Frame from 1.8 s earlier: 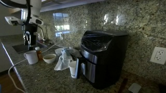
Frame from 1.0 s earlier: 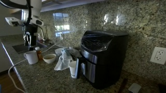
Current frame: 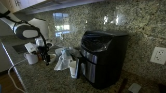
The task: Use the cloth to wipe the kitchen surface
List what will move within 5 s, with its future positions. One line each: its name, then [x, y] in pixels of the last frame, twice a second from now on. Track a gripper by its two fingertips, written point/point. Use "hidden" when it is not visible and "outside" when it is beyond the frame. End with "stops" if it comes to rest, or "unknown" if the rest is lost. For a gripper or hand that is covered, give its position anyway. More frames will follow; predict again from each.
white and blue cloth: [66, 57] [66, 57] [66, 57] [66, 57] [66, 57] [65, 59] [63, 57] [57, 58] [48, 64] [42, 71] [42, 74]
gripper: [48, 65]/[44, 60] [56, 59]/[52, 55] [62, 58]/[57, 56] [65, 58]/[60, 56] [64, 58]/[62, 57] [64, 59]/[63, 58] [60, 53]/[59, 53] [53, 51]/[52, 50] [43, 55]/[43, 54] [36, 66]/[36, 65] [35, 76]/[35, 75]

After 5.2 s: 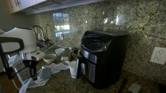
white and blue cloth: [42, 75] [44, 76] [48, 73] [46, 70] [39, 73] [36, 76] [39, 78] [44, 79] [47, 77] [44, 72] [42, 71]
gripper: [36, 79]/[36, 79] [41, 83]/[41, 83] [49, 72]/[49, 71] [44, 69]/[44, 68] [34, 74]/[34, 73] [21, 82]/[21, 82] [27, 88]/[27, 87] [33, 92]/[34, 91] [46, 76]/[46, 75] [42, 69]/[42, 69] [40, 70]/[40, 69]

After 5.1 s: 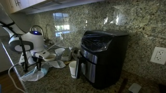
white and blue cloth: [41, 71] [41, 79] [47, 82] [48, 80] [47, 77] [45, 74] [42, 79] [46, 82] [47, 81] [51, 73] [56, 65]
gripper: [40, 70]/[40, 69] [40, 79]/[40, 78] [42, 88]/[42, 87] [50, 80]/[50, 79] [48, 72]/[48, 71] [45, 70]/[45, 69] [40, 77]/[41, 77] [39, 87]/[40, 86] [44, 81]/[44, 80] [49, 67]/[49, 66] [54, 58]/[54, 58]

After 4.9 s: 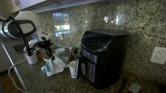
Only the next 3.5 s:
white and blue cloth: [55, 66] [59, 61] [61, 57] [62, 56] stops
gripper: [54, 59]/[54, 59] [59, 52]/[59, 52] [64, 47]/[64, 47] [65, 44]/[65, 44] [64, 49]/[63, 49] [65, 50]/[64, 49] [67, 48]/[63, 45] [62, 44]/[59, 41]

